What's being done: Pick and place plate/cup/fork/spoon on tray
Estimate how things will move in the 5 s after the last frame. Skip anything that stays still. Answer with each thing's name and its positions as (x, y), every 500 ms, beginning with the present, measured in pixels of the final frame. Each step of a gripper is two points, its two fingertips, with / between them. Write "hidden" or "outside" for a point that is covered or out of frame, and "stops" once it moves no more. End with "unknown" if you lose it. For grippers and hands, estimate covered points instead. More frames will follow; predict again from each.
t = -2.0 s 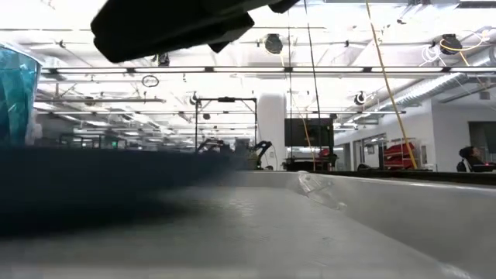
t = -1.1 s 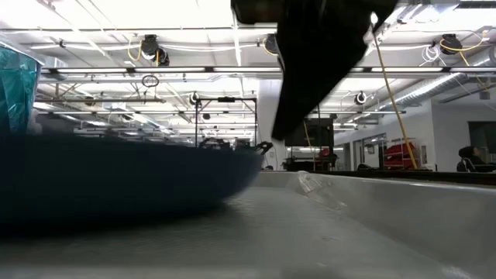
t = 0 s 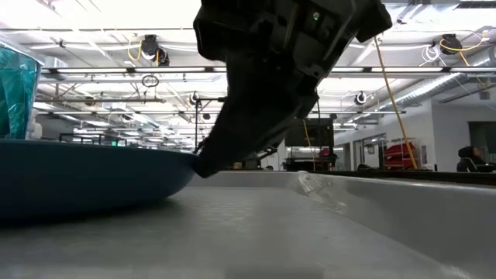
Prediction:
robot's left gripper: outside outside outside (135, 26)/(125, 25) (140, 56)/(133, 57) (127, 58)/(121, 59) (134, 54)/(129, 55) (139, 49)/(134, 49) (145, 42)/(139, 42) stops
robot's right gripper: (201, 169)/(201, 169) (223, 124)/(223, 124) (262, 80)/(262, 80) (277, 131)/(281, 130) (277, 148)/(286, 147) (218, 123)/(227, 127) (190, 139)/(203, 140) (190, 168)/(204, 166) (192, 181)/(206, 178) (201, 183)/(203, 183) (206, 165)/(206, 165)

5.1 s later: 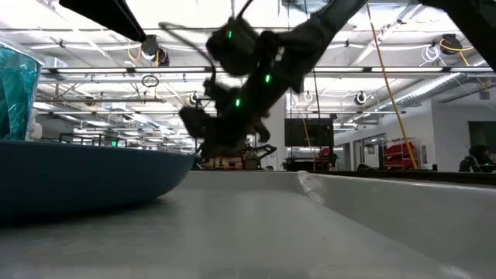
red-handled fork: (219, 160) (234, 131) (248, 102) (259, 75) (256, 54) (267, 32) (268, 13) (223, 10) (177, 7) (176, 21) (197, 39)
robot's left gripper: (146, 40)/(141, 39) (144, 40)/(140, 38) (131, 30)/(125, 25) (124, 21)/(117, 14) outside outside outside outside outside outside outside
robot's right gripper: (206, 152)/(206, 152) (210, 115)/(211, 115) (221, 84)/(222, 84) (242, 84)/(243, 85) (240, 51)/(241, 52) (247, 7)/(248, 8) outside outside/(246, 0) outside outside outside/(222, 15)

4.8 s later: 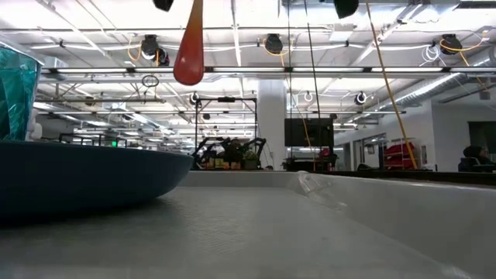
red-handled fork: (192, 35) (203, 45) (201, 56) (211, 46) (301, 18) (361, 15) (348, 33) (346, 36) (335, 38) (343, 33) (358, 25)
robot's right gripper: outside (202, 14)/(224, 30) (187, 29)/(202, 39) (181, 27)/(182, 28) outside outside (294, 10)/(294, 10) (294, 16)/(294, 16) (281, 17)/(282, 17) outside outside

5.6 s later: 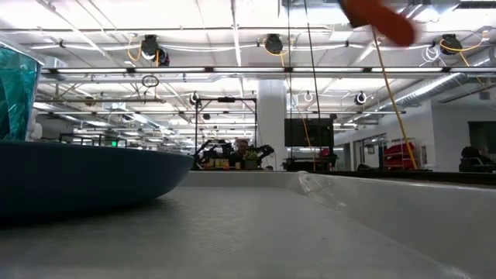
blue plate: (81, 178) (81, 178) (81, 178) (81, 178) (77, 178) (71, 177) stops
red-handled fork: (376, 16) (305, 48) (249, 79) (253, 103) (246, 139) (226, 183) (215, 203) (210, 211) (208, 214) stops
robot's right gripper: outside (257, 35)/(257, 36) (177, 28)/(178, 29) (213, 71)/(213, 72) (219, 115)/(219, 115) (213, 137)/(214, 139) (207, 130)/(220, 149) (201, 128)/(216, 147) (205, 17)/(223, 53) (206, 28)/(207, 31) (207, 111)/(207, 111)

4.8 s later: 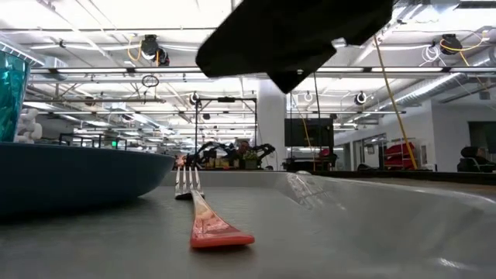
red-handled fork: (208, 214) (206, 214) (199, 209) (188, 201) (188, 201) (191, 196) (169, 201) (163, 208) (180, 210) stops
robot's right gripper: (207, 67)/(207, 67) (215, 180)/(215, 180) (194, 215)/(194, 215) (174, 145)/(174, 145) (191, 139)/(191, 139) (193, 185)/(193, 185) (208, 195)/(208, 195) (214, 195)/(214, 195) (204, 183)/(204, 183) (222, 121)/(222, 121) (284, 117)/(288, 117)

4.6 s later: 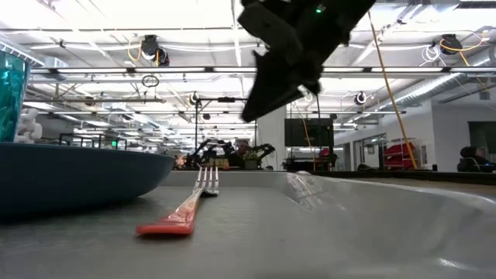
robot's right gripper: (244, 118)/(244, 118) (284, 124)/(292, 123) (289, 151)/(311, 152) (301, 170)/(321, 172) (314, 175)/(323, 175) (312, 168)/(316, 168) (305, 107)/(307, 110) outside outside outside outside

